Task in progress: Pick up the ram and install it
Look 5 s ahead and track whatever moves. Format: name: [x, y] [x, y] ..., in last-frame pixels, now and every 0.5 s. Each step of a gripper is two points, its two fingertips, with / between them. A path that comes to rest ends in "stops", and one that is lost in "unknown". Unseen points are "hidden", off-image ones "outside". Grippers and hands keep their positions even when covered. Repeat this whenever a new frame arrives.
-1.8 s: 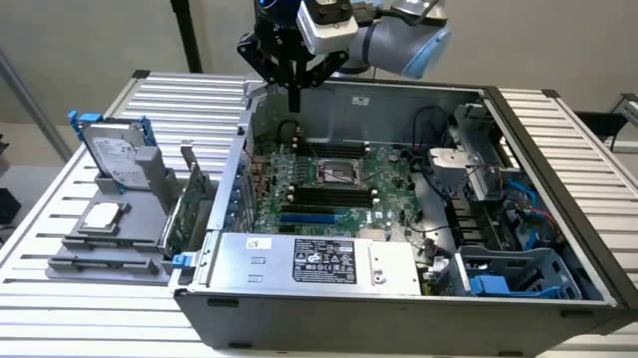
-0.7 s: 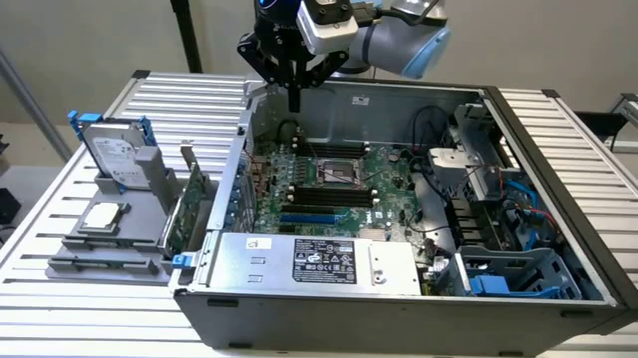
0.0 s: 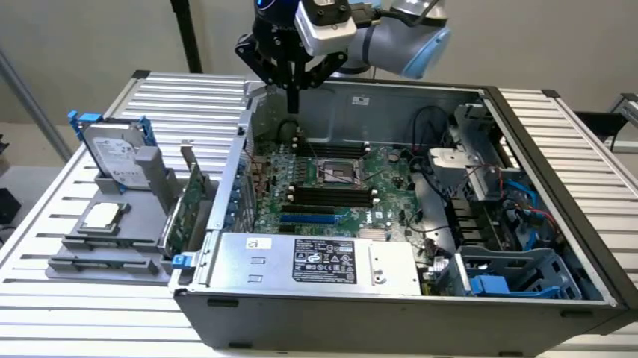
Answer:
gripper: [294, 109]/[293, 109] [289, 117]/[289, 117] [275, 121]/[274, 121] [257, 123]/[256, 123] [238, 125]/[238, 125] [219, 127]/[219, 127] [201, 129]/[200, 129] [182, 132]/[181, 132] [163, 134]/[163, 134] [144, 137]/[144, 137] [126, 139]/[125, 139]

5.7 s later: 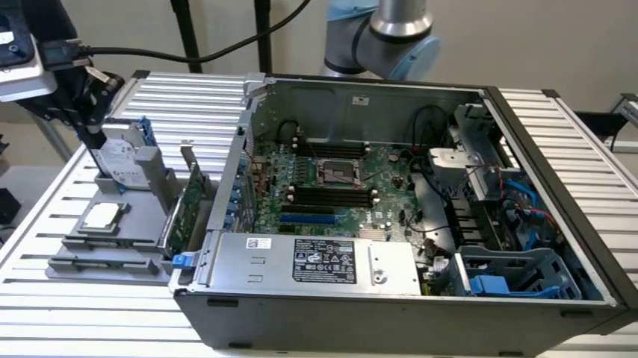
gripper: [99, 143]/[99, 143] [80, 146]/[80, 146] [70, 153]/[70, 153] [63, 163]/[62, 163] stops

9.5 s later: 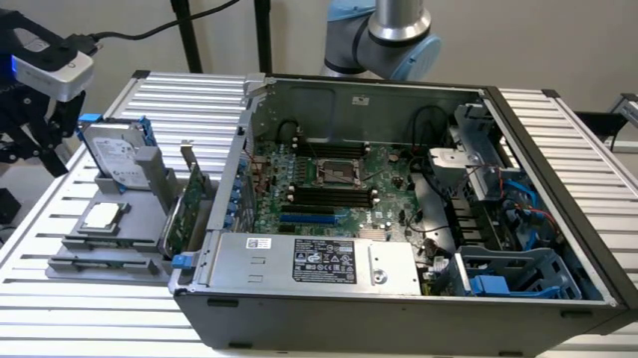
gripper: [60, 170]/[60, 170] [59, 170]/[59, 170] [59, 171]/[59, 172] [60, 173]/[59, 173] [60, 174]/[60, 175] [61, 176]/[60, 176] [61, 177]/[60, 177] [61, 177]/[60, 177] [61, 176]/[60, 178] [67, 169]/[53, 185] [69, 171]/[51, 190]

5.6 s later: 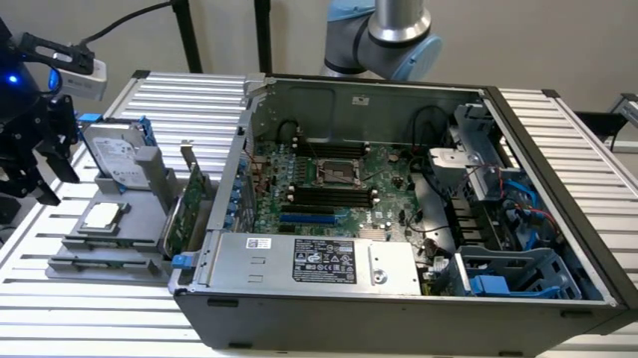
gripper: [70, 180]/[53, 201] [73, 188]/[56, 208] [76, 193]/[60, 213] [79, 197]/[63, 218] [83, 202]/[67, 222] [86, 206]/[71, 226] [88, 212]/[73, 232] [89, 218]/[75, 239] [91, 224]/[77, 244] [94, 228]/[80, 249] [96, 232]/[83, 253]

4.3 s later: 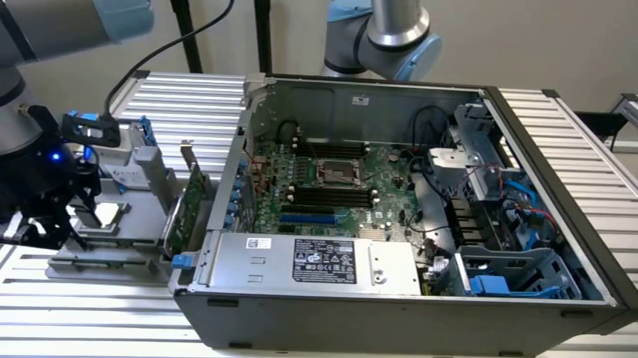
gripper: [93, 227]/[79, 247] [95, 231]/[82, 251] [98, 235]/[85, 255] [100, 239]/[88, 259] [102, 242]/[90, 263] [105, 246]/[93, 266] [108, 249]/[96, 269] [109, 250]/[97, 270] stops

